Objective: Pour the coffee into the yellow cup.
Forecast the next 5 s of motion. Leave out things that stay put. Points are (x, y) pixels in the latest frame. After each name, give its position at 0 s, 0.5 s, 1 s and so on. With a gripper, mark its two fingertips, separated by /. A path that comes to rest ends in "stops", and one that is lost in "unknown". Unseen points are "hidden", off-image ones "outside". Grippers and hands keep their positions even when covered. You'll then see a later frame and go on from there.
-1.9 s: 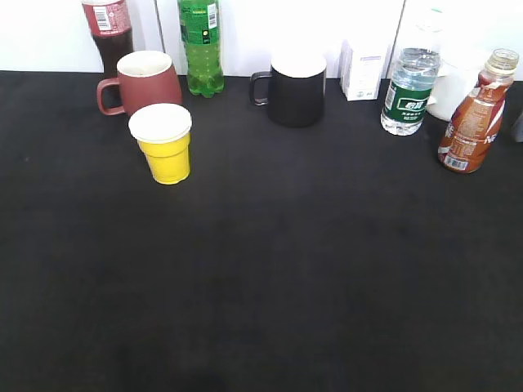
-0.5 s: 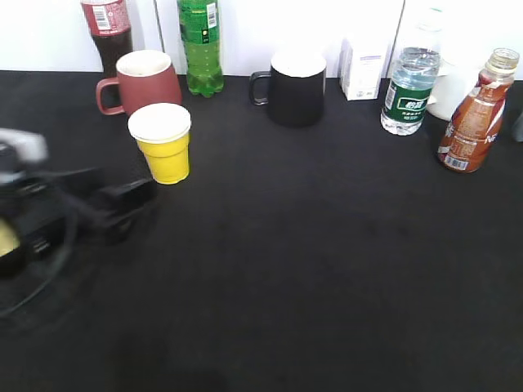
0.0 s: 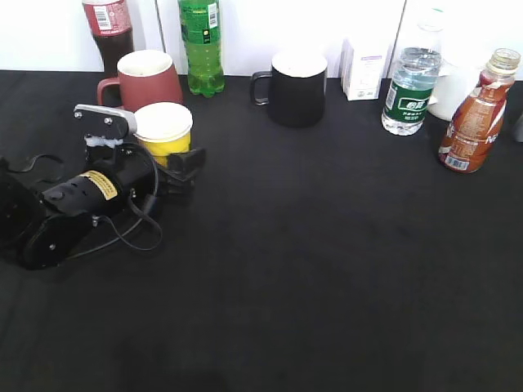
yellow paper cup: (165, 141) (217, 135) (240, 131) (263, 127) (275, 125) (275, 124) (291, 125) (343, 136) (363, 138) (384, 140) (398, 151)
brown coffee bottle: (476, 114) (476, 114) (476, 114) (476, 114) (476, 114) (477, 114) (485, 96) (499, 48) (491, 49) (483, 50) (478, 51)
robot's left gripper: (168, 150)/(202, 157) (236, 147)/(254, 163) (290, 148)/(306, 170) (294, 145)/(309, 166) (295, 144)/(310, 166) (296, 144)/(310, 165) (300, 143)/(314, 165) (377, 151)/(397, 179) (398, 159)/(421, 189) (398, 158)/(421, 188) (404, 171)/(423, 205)
robot's right gripper: outside outside outside outside (490, 162)/outside (437, 134)/(482, 133) (448, 125)/(485, 124) (453, 81)/(489, 43) (449, 67)/(477, 15) (454, 66)/(471, 11) (460, 60)/(475, 6)

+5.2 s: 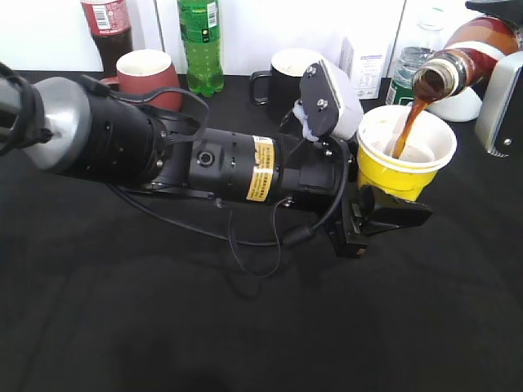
yellow paper cup: (400, 160) (400, 160) (400, 160) (367, 142) (293, 101) (215, 114) (171, 124) stops
brown coffee bottle: (478, 51) (477, 51) (476, 51) (481, 44) (490, 29) (490, 29) (491, 29) (490, 43) (468, 119) (465, 121) (464, 122)
robot's left gripper: (404, 178)/(422, 214) (404, 179)/(422, 214) (404, 179)/(422, 214) (403, 179)/(422, 213) (302, 122)/(320, 142) (193, 122)/(212, 136) (182, 132)/(203, 143) (148, 157)/(180, 170) (145, 135)/(176, 157) (134, 169)/(166, 185) (45, 125)/(88, 129)
robot's right gripper: (460, 60)/(474, 6) (461, 59)/(474, 5) (460, 56)/(473, 2) (456, 57)/(477, 2) (447, 36)/(486, 23) (447, 36)/(487, 23) (447, 36)/(487, 23) (449, 50)/(488, 42) (428, 142)/(464, 137) (443, 178)/(491, 173) outside

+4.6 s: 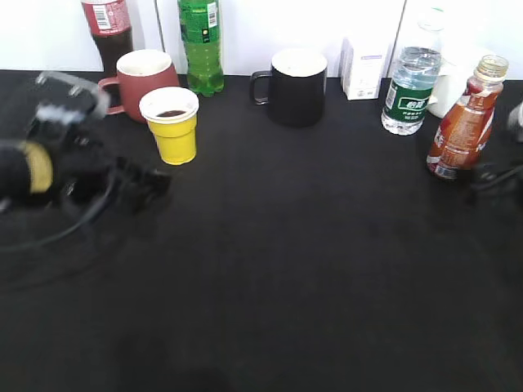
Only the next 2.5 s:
robot's left gripper: (126, 168)/(162, 183) outside/(2, 102) outside stops
robot's right gripper: (464, 177)/(514, 171) outside outside stops

